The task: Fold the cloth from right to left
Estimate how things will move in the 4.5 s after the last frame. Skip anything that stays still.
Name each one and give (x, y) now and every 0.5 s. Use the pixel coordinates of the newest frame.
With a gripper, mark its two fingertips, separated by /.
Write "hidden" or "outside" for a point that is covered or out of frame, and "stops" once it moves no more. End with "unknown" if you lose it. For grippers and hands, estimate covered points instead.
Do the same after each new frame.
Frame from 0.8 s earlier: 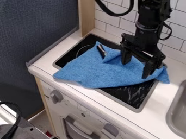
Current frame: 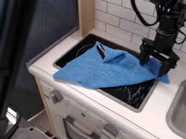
blue cloth: (107, 69) (107, 69) (107, 70) (104, 68) (93, 67) (85, 66) (83, 65) (82, 65) stops
black robot gripper: (142, 65)/(159, 77) (144, 67)/(157, 76) (146, 69)/(156, 75) (140, 62)/(145, 66) (102, 42)/(106, 46) (69, 49)/(75, 52) (57, 53)/(71, 55) (62, 51)/(80, 54) (78, 45)/(97, 49) (94, 40)/(114, 44)

